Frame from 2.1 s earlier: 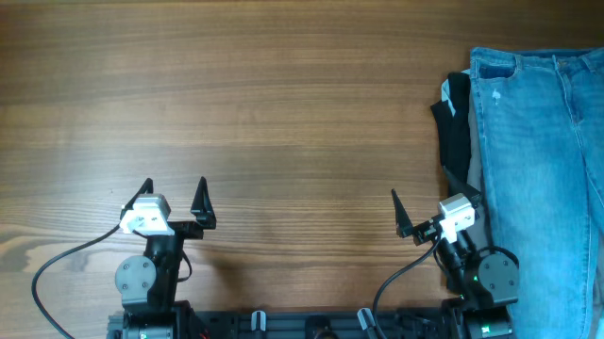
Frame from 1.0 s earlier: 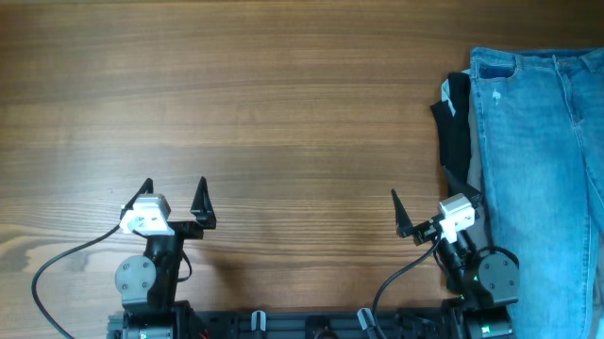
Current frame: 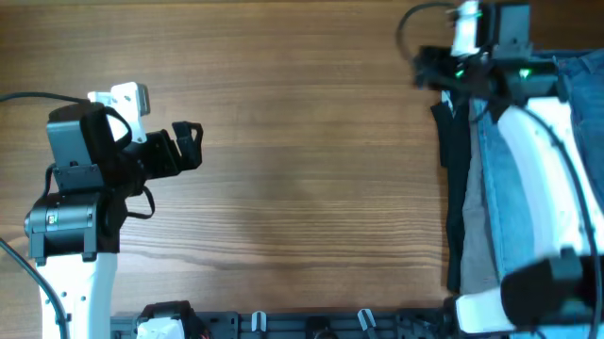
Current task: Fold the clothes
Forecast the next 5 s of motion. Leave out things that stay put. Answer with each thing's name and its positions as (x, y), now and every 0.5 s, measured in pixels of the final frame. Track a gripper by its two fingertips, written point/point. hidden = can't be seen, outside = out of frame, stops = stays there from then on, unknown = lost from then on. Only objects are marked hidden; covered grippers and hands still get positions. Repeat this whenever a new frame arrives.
light blue jeans: (545, 184) (545, 184) (545, 184) (545, 184) (545, 184) (545, 184) (546, 184) (528, 176) (442, 173) (354, 186) (354, 186)
robot's left gripper: (149, 137)/(199, 129) (159, 136)/(204, 127) (164, 143)/(208, 132) (163, 140)/(208, 130) (163, 142)/(209, 132) (164, 143)/(209, 132) (164, 143)/(209, 132) (168, 143)/(205, 134) (48, 120)/(114, 98) (209, 79)/(251, 86) (252, 92)/(265, 98)
robot's right gripper: (416, 65)/(460, 69) (461, 93)/(482, 103) (479, 100)/(493, 105) (483, 102)/(499, 109) (493, 103)/(511, 112) (481, 96)/(500, 103) (492, 104)/(498, 107) (491, 108)/(491, 109) (210, 133)/(229, 115) (398, 43)/(436, 46) (395, 69)/(431, 76)

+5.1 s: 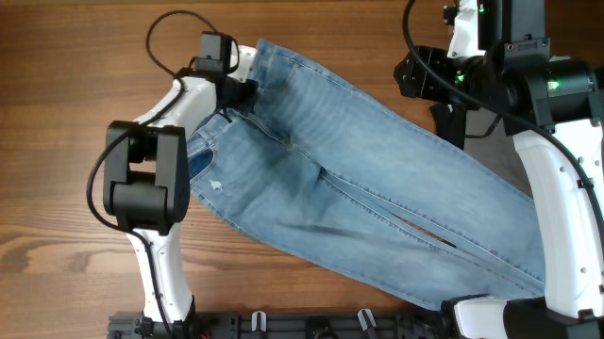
light blue jeans: (354, 186) (206, 186) (206, 186) (208, 183) (212, 177) (212, 177) (213, 175) (216, 170) (219, 165) (222, 162) (225, 160)
robot's left gripper: (248, 95)/(248, 95) (36, 162)/(37, 160) (178, 103)/(178, 103) (244, 88)/(244, 88) (164, 78)/(179, 74) (96, 120)/(96, 120) (271, 128)/(271, 128) (241, 78)/(244, 78) (119, 131)/(129, 126) (113, 180)/(129, 169) (101, 188)/(122, 172)
robot's right gripper: (395, 72)/(431, 80) (398, 81)/(436, 87) (379, 110)/(390, 113) (375, 112)/(386, 114) (380, 103)/(393, 105) (411, 114)/(416, 116) (410, 119)/(416, 122) (408, 113)/(427, 120) (405, 93)/(432, 102) (409, 80)/(409, 80) (433, 56)/(459, 67)

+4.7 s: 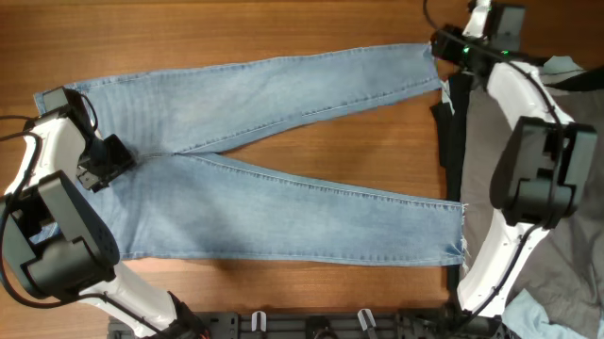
light blue jeans: (225, 160) (225, 160) (225, 160) (222, 155) (220, 153) (217, 153) (215, 152) (215, 152) (251, 156) (221, 154) (213, 153)
robot's left gripper: (111, 183)/(130, 169) (78, 169)/(103, 146) (90, 153)/(118, 127) (91, 160)/(124, 133) (39, 203)/(64, 165) (17, 222)/(37, 179) (42, 267)/(51, 230) (46, 242)/(46, 241) outside (10, 229)/(11, 228) (14, 225)/(14, 224)
robot's right gripper: (431, 38)/(449, 45) (425, 109)/(456, 124) (382, 212)/(382, 212) (377, 170)/(403, 183) (424, 201)/(445, 221) (440, 214)/(441, 214) (421, 186)/(421, 187) (422, 184)/(423, 185) (487, 115)/(488, 115) (420, 91)/(432, 100) (411, 97)/(429, 106)

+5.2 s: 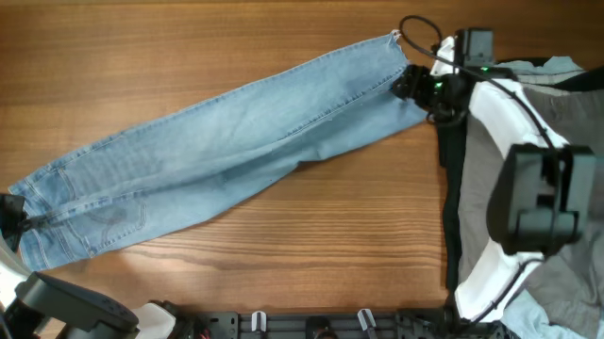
light blue jeans: (215, 153) (216, 152) (215, 152) (200, 149) (200, 147) (203, 144) (208, 141) (214, 138) (219, 135) stops
robot's left gripper: (14, 225)/(14, 223) (14, 226)/(15, 222) (13, 227)/(15, 221) outside/(0, 211) (2, 206)/(3, 203) (9, 206)/(19, 178) (107, 186)/(107, 186) (96, 183)/(98, 181) (96, 185)/(99, 181) (91, 185)/(100, 174) (98, 183)/(105, 174)
robot's right gripper: (391, 87)/(415, 100) (377, 81)/(405, 86) (384, 94)/(385, 94) (390, 39)/(391, 39) (380, 52)/(381, 52) (401, 74)/(429, 84) (395, 73)/(415, 75) (412, 83)/(436, 87) (410, 108)/(411, 108) (420, 16)/(421, 16) (392, 47)/(424, 42)

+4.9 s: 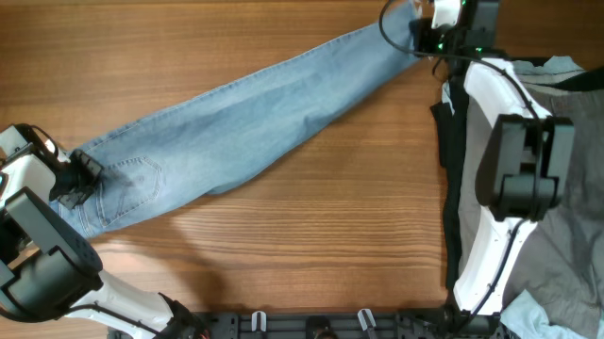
light blue jeans: (219, 133) (225, 132) (275, 121) (227, 121) (191, 129) stops
robot's left gripper: (98, 183)/(102, 179) (94, 187)/(96, 183) (165, 184)/(168, 181) (131, 151)/(135, 147) (82, 174)/(82, 174) (114, 157)/(117, 153) (105, 160)/(112, 153) (104, 161)/(113, 152) (101, 164)/(116, 150) (100, 164)/(117, 149) (144, 95)/(169, 94)
robot's right gripper: (409, 26)/(417, 24) (404, 65)/(439, 68) (418, 45)/(457, 51) (415, 51)/(454, 57) (389, 69)/(427, 68) (398, 97)/(405, 97) (404, 61)/(404, 61) (394, 102)/(415, 101) (365, 48)/(365, 48) (393, 73)/(420, 68) (350, 65)/(378, 58)

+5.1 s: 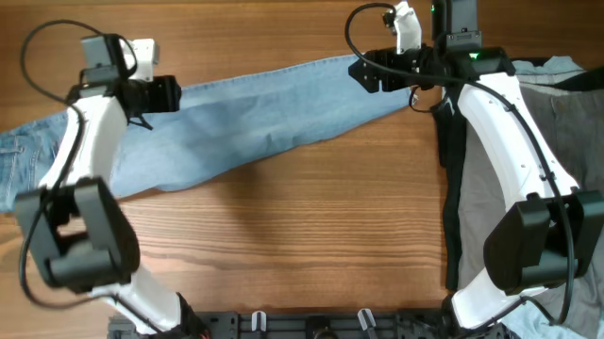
light blue jeans: (191, 129) (203, 122) stops
robot's left gripper: (152, 93)/(180, 92) (186, 104)/(199, 104) (189, 97)/(189, 97) (216, 94)/(239, 96) (223, 97)/(223, 97) (189, 103)/(206, 101) (187, 106)/(187, 106) (179, 104)/(201, 102) (189, 102)/(189, 102) (174, 93)/(194, 90) (123, 136)/(142, 128)
robot's right gripper: (350, 72)/(377, 67) (350, 82)/(376, 79) (352, 83)/(377, 80) (353, 84)/(378, 80) (354, 83)/(379, 80) (355, 84)/(381, 81) (356, 85)/(381, 82) (356, 85)/(381, 82) (358, 87)/(383, 85) (360, 84)/(388, 81) (410, 93)/(436, 96)

